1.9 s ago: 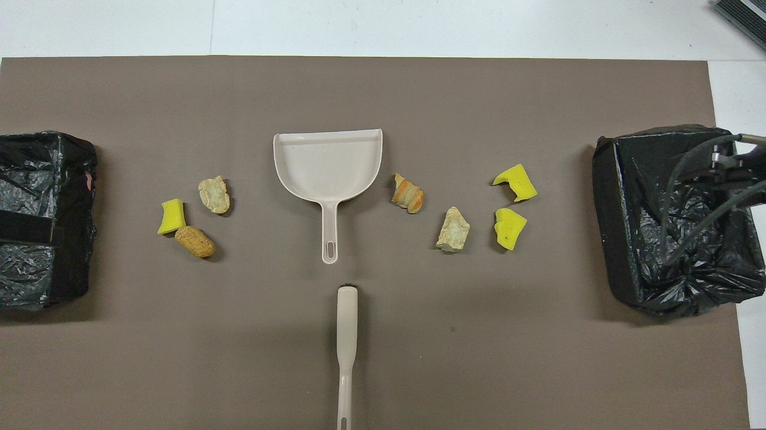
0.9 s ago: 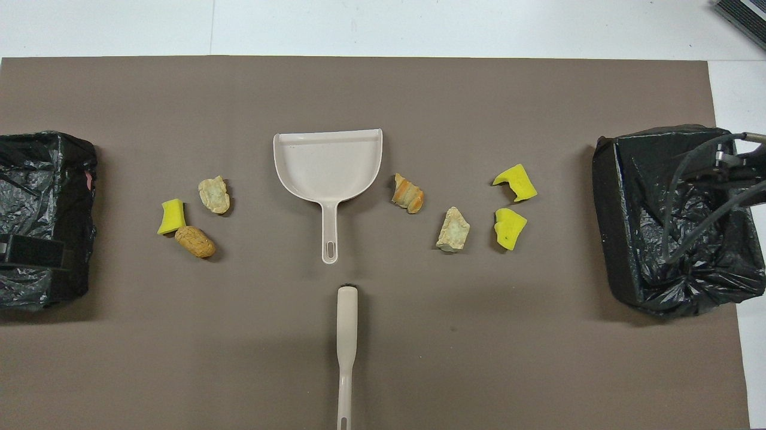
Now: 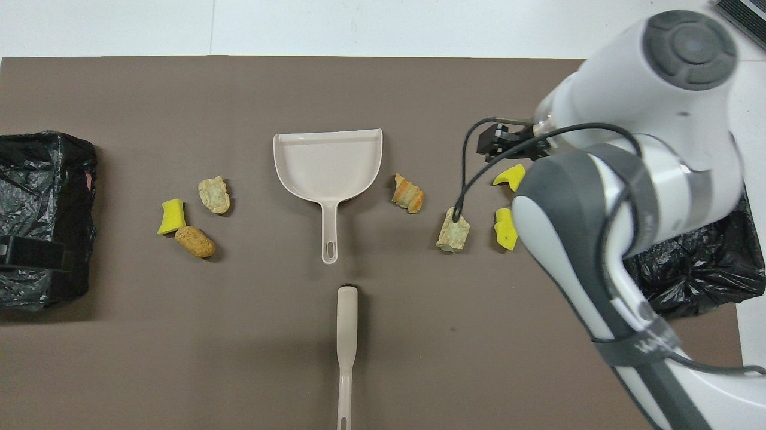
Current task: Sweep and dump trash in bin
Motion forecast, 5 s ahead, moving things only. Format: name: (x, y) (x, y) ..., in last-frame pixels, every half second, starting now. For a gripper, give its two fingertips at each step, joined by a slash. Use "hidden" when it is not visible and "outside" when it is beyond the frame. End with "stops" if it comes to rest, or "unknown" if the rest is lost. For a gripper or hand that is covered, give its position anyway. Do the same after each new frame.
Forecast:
beige dustpan: (328, 179) (328, 179) (328, 179) (328, 179) (328, 179) (333, 179) (343, 164) (347, 163) (367, 166) (385, 171) (397, 175)
robot's left gripper: (64, 261)/outside (65, 261)/outside (65, 261)/outside (66, 261)/outside (66, 262)/outside (66, 262)/outside (84, 286)/(10, 284) (139, 335)/(71, 327) (188, 354)/(124, 345) (292, 370)/(235, 366) (353, 402)/(302, 401)
robot's right gripper: (543, 166)/(489, 155) (445, 160)/(396, 150) (389, 189)/(343, 181) (355, 209)/(310, 204) (349, 214)/(313, 211) (337, 218)/(322, 217) (349, 204)/(334, 205) (371, 189)/(357, 196) (404, 175)/(397, 187) (428, 170)/(424, 184) (448, 166)/(448, 180)

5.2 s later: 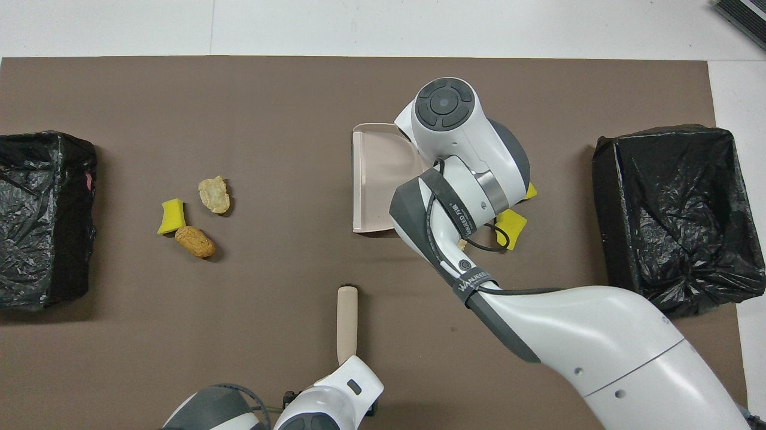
beige dustpan: (402, 177) (390, 186) (386, 190) (382, 193) (378, 199) (373, 202) stops
beige hand brush: (346, 356) (346, 356) (344, 357) (341, 356) (286, 333) (172, 295) (90, 264) (114, 259) (179, 266) (253, 258) (314, 253)
small yellow sponge piece: (172, 216) (172, 216) (172, 216) (172, 216) (172, 216) (172, 216) (172, 216) (173, 215) (198, 210) (260, 193) (306, 173)
pale bread piece with striped crust: (214, 195) (214, 195) (214, 195) (214, 195) (214, 195) (214, 195) (214, 195) (214, 195) (226, 189) (257, 181) (274, 183)
brown oval nugget: (195, 241) (195, 241) (195, 241) (195, 241) (195, 241) (195, 241) (195, 241) (195, 241) (212, 241) (273, 233) (336, 216)
robot's left gripper: (358, 396)/(310, 396) (365, 397)/(318, 395) (360, 402)/(324, 400) (346, 400)/(333, 400) (312, 379)/(299, 379) (161, 333)/(145, 333) (77, 304)/(61, 306) (116, 299)/(102, 301) (184, 306)/(171, 308) (259, 298)/(246, 300) (331, 289)/(319, 291)
robot's right gripper: (448, 165)/(449, 179) (435, 169)/(436, 184) (431, 172)/(432, 187) (429, 178)/(430, 192) (427, 184)/(428, 198) (421, 188)/(422, 202) stops

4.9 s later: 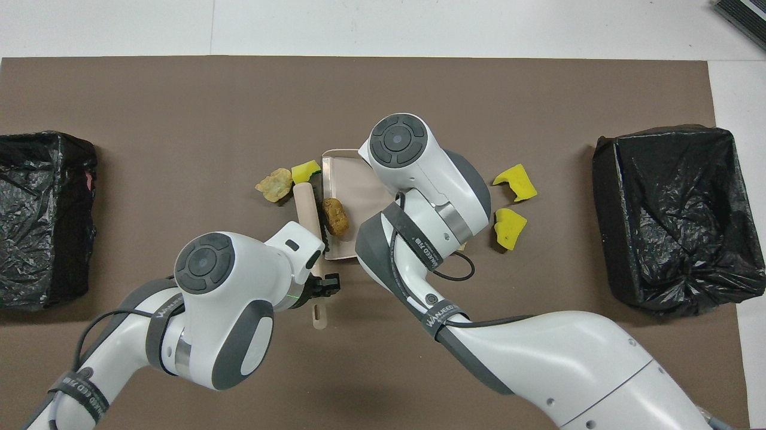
beige dustpan: (371, 203) (371, 203) (371, 203) (371, 203) (371, 203) (372, 203) (382, 196) (434, 184) (535, 181) (651, 193) (710, 210)
beige hand brush: (312, 253) (306, 245) (240, 225) (224, 205) (273, 217) (317, 234) (290, 237) (262, 261) (301, 307) (325, 339) (336, 348)
small yellow sponge piece: (305, 172) (312, 181) (317, 194) (318, 195) (327, 196) (372, 202) (378, 198) (431, 188) (533, 188) (652, 200) (718, 218)
pale bread piece with striped crust: (275, 184) (269, 176) (270, 179) (271, 179) (305, 177) (365, 176) (377, 170) (431, 156) (532, 153) (651, 164) (715, 183)
brown oval nugget: (335, 216) (346, 212) (352, 211) (353, 211) (353, 211) hidden (385, 223) (439, 215) (543, 218) (660, 231) (726, 247)
robot's left gripper: (326, 290)/(314, 292) (326, 290)/(313, 292) (239, 270)/(225, 270) (219, 245)/(206, 244) (274, 257)/(262, 256) (326, 280)/(314, 279) (295, 269)/(282, 268) (252, 309)/(237, 311) (307, 350)/(292, 351) (336, 388)/(322, 388) (345, 391)/(332, 392)
robot's right gripper: (419, 190)/(419, 204) (418, 190)/(418, 205) (418, 190)/(419, 205) (419, 190)/(419, 205) (419, 191)/(419, 205) (419, 191)/(419, 205) (425, 185)/(425, 200) (484, 175)/(483, 191) (601, 173)/(600, 191) (746, 189)/(747, 208) outside

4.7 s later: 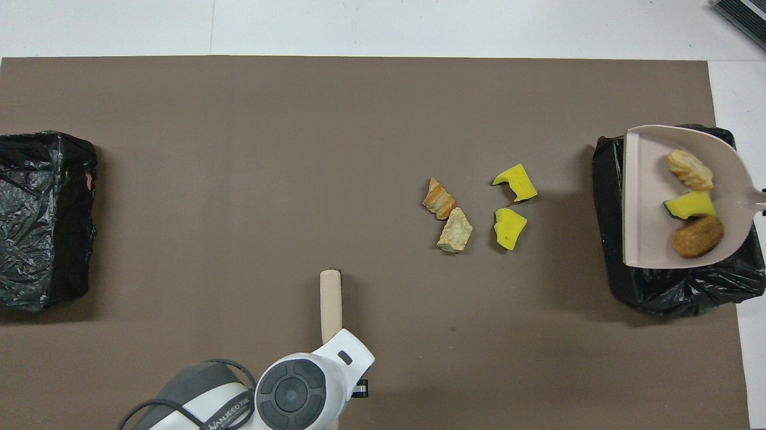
beige dustpan: (688, 198) (719, 214) (726, 208) (738, 206) (744, 194) (680, 163) (600, 137) (478, 129) (392, 135) (355, 158) (345, 164)
small yellow sponge piece: (691, 205) (730, 224) (702, 222) (663, 222) (671, 240) hidden hidden (671, 240) stops
pale bread piece with striped crust: (689, 170) (726, 189) (694, 190) (634, 205) (634, 205) (634, 205) (634, 205) hidden (634, 205) stops
brown oval nugget: (698, 237) (738, 252) (712, 245) (650, 248) stops
robot's left gripper: (340, 388)/(326, 388) (347, 389)/(334, 389) (354, 385)/(326, 387) (348, 344)/(302, 354) (262, 275)/(213, 287) (153, 250)/(99, 256) (92, 218)/(26, 224) (58, 206)/outside (72, 208)/(1, 212) stops
robot's right gripper: outside outside outside outside outside outside (667, 148)/(657, 166) (516, 169)/(501, 178) (404, 183)/(388, 186) (360, 203)/(345, 203) (349, 204)/(334, 204)

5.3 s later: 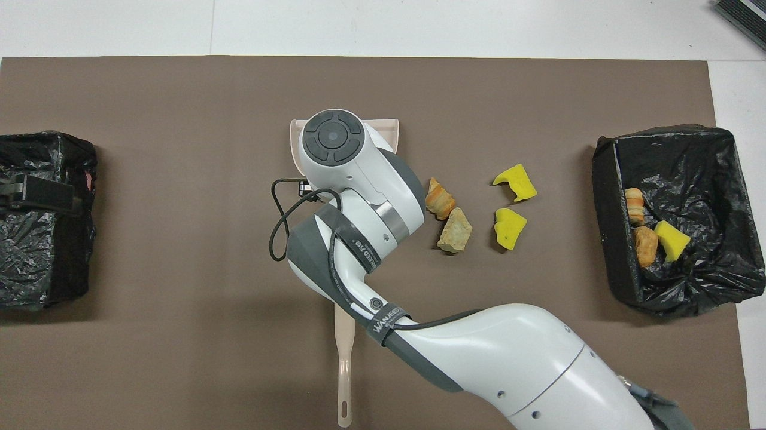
beige hand brush: (345, 345) (345, 345) (345, 345) (345, 345) (346, 345) (346, 345) (350, 344) (346, 332) (408, 305) (493, 263) (551, 242)
robot's left gripper: (73, 206)/(2, 210) (73, 206)/(2, 210) (73, 206)/(2, 210) (74, 206)/(2, 210) (74, 206)/(3, 210) (74, 206)/(3, 210) (74, 206)/(3, 210) (74, 205)/(3, 210) (78, 200)/(7, 204) (87, 210)/(17, 213) (87, 224)/(16, 227)
robot's right gripper: (354, 200)/(327, 199) (374, 183)/(323, 179) (369, 277)/(314, 273) (381, 375)/(332, 373) (383, 381)/(339, 379) (370, 392)/(333, 390) (355, 392)/(341, 391) (349, 380)/(335, 379) (404, 357)/(389, 354) (489, 312)/(475, 307) (553, 285)/(539, 282)

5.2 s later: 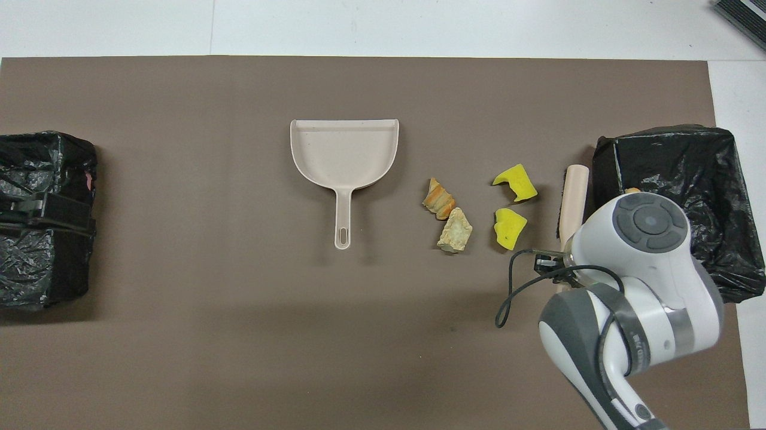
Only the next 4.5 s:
beige dustpan: (345, 168) (345, 168) (345, 168) (345, 168) (345, 168) (343, 168) (334, 154) (270, 149) (238, 183) (267, 228)
beige hand brush: (569, 237) (550, 235) (515, 238) (532, 241) (536, 241) (530, 221) (513, 225) (500, 231) (494, 235) (487, 237)
curved yellow sponge piece: (517, 182) (510, 180) (489, 176) (485, 174) (485, 174) (485, 174) (484, 174) (482, 176) (480, 177) (474, 178)
chunky yellow sponge piece: (510, 228) (504, 229) (487, 233) stops
robot's left gripper: (87, 226)/(17, 229) (87, 226)/(16, 228) (204, 194)/(142, 198) (335, 209)/(286, 214) (360, 229)/(316, 230) (350, 226)/(323, 226) (332, 217)/(316, 215) (230, 202)/(215, 192) (138, 224)/(132, 208) (182, 250)/(178, 234)
robot's right gripper: (570, 282)/(556, 279) (556, 276)/(542, 274) (514, 278)/(501, 276) (541, 287)/(526, 285) (546, 286)/(532, 286) (547, 263)/(534, 264) (534, 267)/(521, 268) (508, 276)/(495, 275) (507, 277)/(494, 276) (497, 281)/(484, 281)

